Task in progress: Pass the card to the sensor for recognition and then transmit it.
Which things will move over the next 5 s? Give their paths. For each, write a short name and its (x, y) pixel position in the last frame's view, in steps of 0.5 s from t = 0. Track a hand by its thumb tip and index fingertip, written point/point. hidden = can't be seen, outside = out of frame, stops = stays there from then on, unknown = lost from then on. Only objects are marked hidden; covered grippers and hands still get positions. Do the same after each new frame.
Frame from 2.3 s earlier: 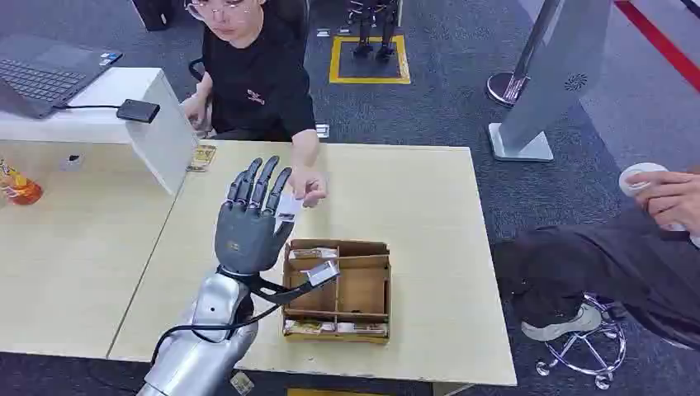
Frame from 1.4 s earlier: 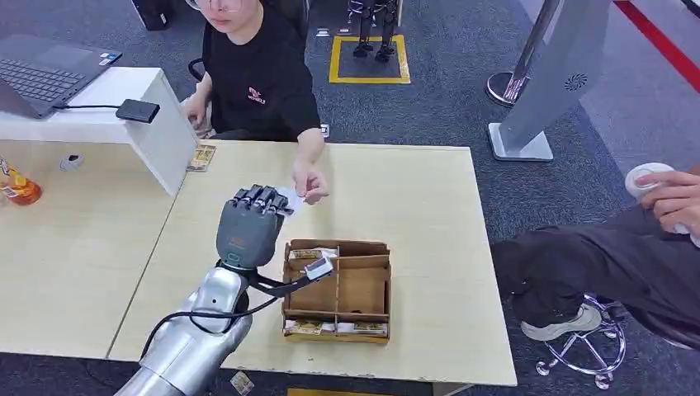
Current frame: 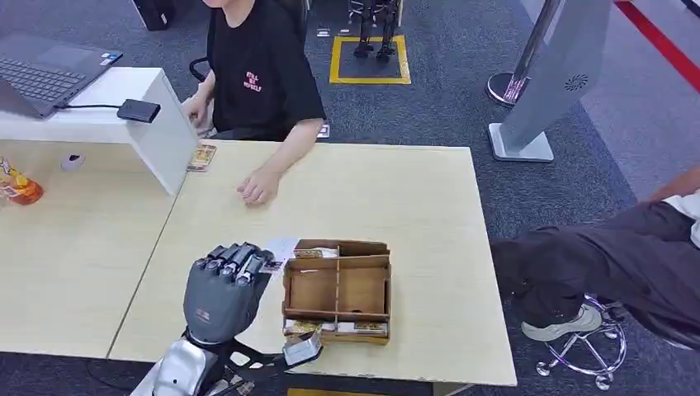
white card: (278, 254) (250, 277) (241, 282) (241, 289) (243, 294) (243, 289) (243, 283) (240, 282) (233, 282) (227, 284) (226, 284)
robot hand: (268, 266)/(266, 259) (243, 288)/(244, 281) (234, 293)/(236, 287) (234, 300)/(238, 292) (239, 303)/(243, 296) (240, 297)/(245, 290) (240, 291)/(246, 284) (237, 291)/(243, 284) (231, 290)/(236, 284) (225, 292)/(230, 285) (225, 293)/(230, 286)
right hand of person in black shirt: (238, 190)/(245, 199) (232, 189)/(241, 197) (232, 190)/(241, 199) (231, 189)/(239, 198) (231, 189)/(238, 198) (231, 190)/(238, 199) (231, 190)/(238, 199) (230, 190)/(237, 199) (226, 204)/(240, 212) (213, 257)/(253, 264) (214, 258)/(255, 268)
seated operator's hand: outside outside outside outside outside outside (695, 263)/(676, 273) (695, 272)/(675, 284) (695, 284)/(677, 298) (697, 291)/(679, 304) (697, 290)/(681, 304)

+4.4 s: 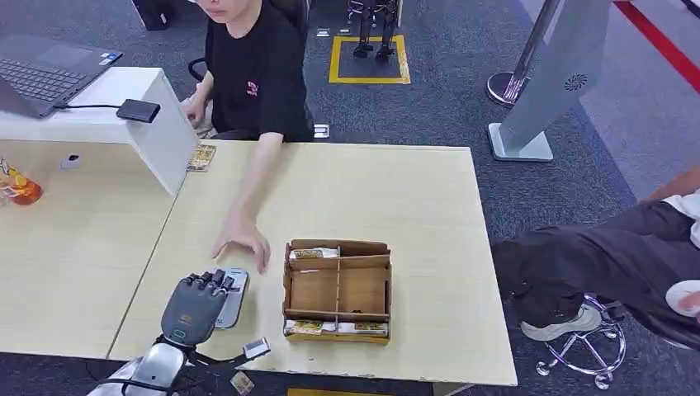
white card: (227, 283) (226, 284) (225, 285) (224, 284) (224, 283) (225, 280) (228, 272) (235, 257) (250, 246) (287, 215) (279, 171)
robot hand: (225, 292)/(230, 284) (225, 293)/(230, 285) (225, 293)/(231, 286) (226, 292)/(231, 285) (226, 289)/(232, 283) (227, 286)/(232, 278) (228, 278)/(233, 271) (230, 266)/(235, 259) (244, 256)/(248, 249) (280, 225)/(285, 219) (274, 179)/(278, 171)
right hand of person in black shirt: (213, 257)/(253, 264) (214, 258)/(255, 267) (214, 259)/(257, 271) (217, 233)/(249, 244) (222, 189)/(233, 197) (224, 182)/(231, 189) (226, 183)/(233, 191) (229, 185)/(237, 191) (245, 196)/(250, 201) (258, 195)/(264, 200) (262, 166)/(269, 181)
seated operator's hand: (697, 291)/(679, 304) (697, 290)/(681, 304) (698, 289)/(682, 303) (698, 290)/(684, 304) (698, 292)/(685, 305) (698, 285)/(688, 297) (698, 280)/(689, 291) outside (689, 209)/(673, 217) (643, 173)/(618, 182) (605, 181)/(579, 193)

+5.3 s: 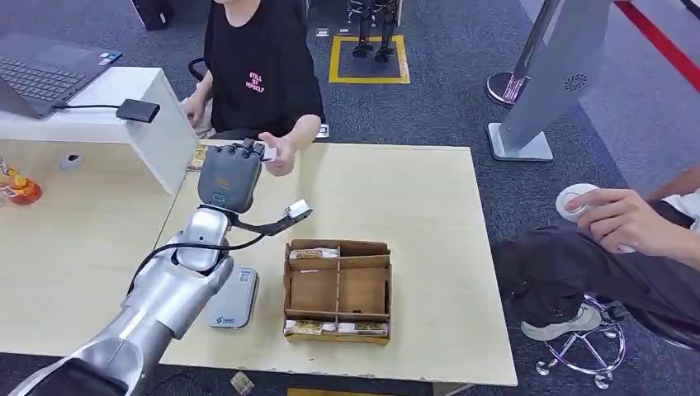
white card: (264, 153) (243, 152) (210, 136) (186, 145) (185, 152) (184, 153) (188, 155) (194, 159) (192, 157) (188, 143) (189, 159)
robot hand: (258, 159)/(261, 150) (238, 158)/(241, 148) (260, 180)/(248, 118) (258, 186)/(232, 126) (197, 284)/(260, 189) (278, 325)/(303, 276) (328, 355)/(338, 326) (330, 367)/(356, 329) (330, 364)/(361, 336) (331, 348)/(360, 327) (325, 343)/(352, 325)
right hand of person in black shirt: (261, 136)/(267, 163) (242, 140)/(243, 162) (215, 138)/(214, 151) (195, 144)/(187, 153) (195, 150)/(189, 156) (195, 149)/(191, 156) (197, 147)/(193, 154) (196, 149)/(192, 156) (194, 150)/(188, 156) (197, 139)/(194, 145) (199, 152)/(191, 159)
left hand of person in black shirt: (200, 117)/(190, 123) (200, 117)/(190, 123) (200, 117)/(190, 123) (199, 115)/(189, 119) (199, 115)/(189, 119) (199, 115)/(189, 119) (198, 114)/(188, 117) (196, 111)/(186, 112) (195, 110)/(184, 109) (196, 112)/(185, 112) (200, 117)/(190, 120)
seated operator's hand: (592, 194)/(565, 207) (599, 201)/(573, 201) (698, 151)/(689, 155) outside outside outside outside outside outside outside outside

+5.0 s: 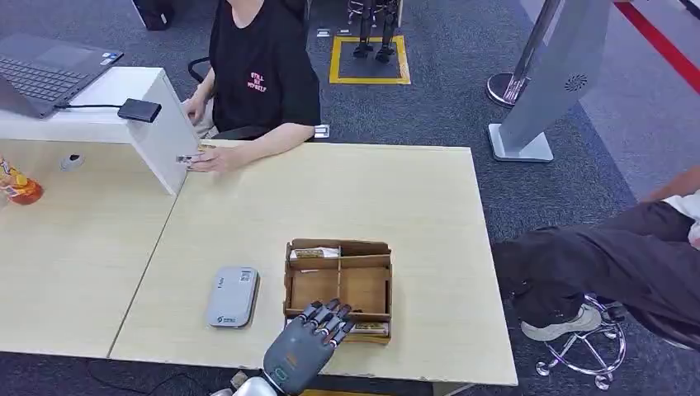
robot hand: (325, 343)/(352, 325) (322, 334)/(346, 314) (320, 330)/(339, 314) (319, 327)/(333, 313) (317, 324)/(328, 312) (315, 323)/(326, 311) (314, 315)/(332, 274) (315, 312)/(342, 261) (316, 316)/(340, 280) (316, 317)/(341, 279) (318, 321)/(347, 291)

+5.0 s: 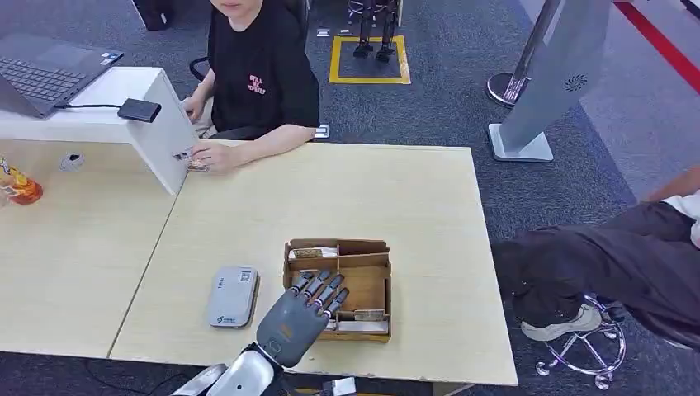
white card: (187, 155) (187, 155) (187, 155) (187, 154) (194, 159) (229, 183) (231, 182) hidden hidden hidden (231, 182)
yellow printed card: hidden hidden hidden hidden hidden (296, 251) (279, 197) (272, 145) (280, 142) (287, 138) (272, 141)
divided cardboard box: (337, 290) (337, 290) (337, 287) (340, 277) (344, 266) (347, 260) (346, 267) (336, 284) stops
robot hand: (318, 321)/(347, 291) (316, 317)/(338, 293) (313, 306)/(330, 282) (309, 300)/(322, 288) (307, 289)/(316, 281) (300, 261)/(307, 254) (272, 208)/(278, 198) (265, 156)/(267, 143) (274, 150)/(276, 136) (284, 145)/(285, 130) (285, 155)/(287, 117)
right hand of person in black shirt: (197, 148)/(190, 155) (196, 148)/(189, 155) (196, 148)/(190, 155) (197, 147)/(191, 154) (203, 152)/(199, 161) (234, 180)/(235, 193) (310, 211)/(319, 212) (273, 160)/(280, 193) (281, 148)/(285, 171) (289, 136)/(289, 150) (275, 137)/(273, 147)
seated operator's hand: outside outside outside outside outside outside outside (676, 142)/(651, 155) (654, 149)/(628, 155) (632, 155)/(605, 155) (635, 152)/(610, 151)

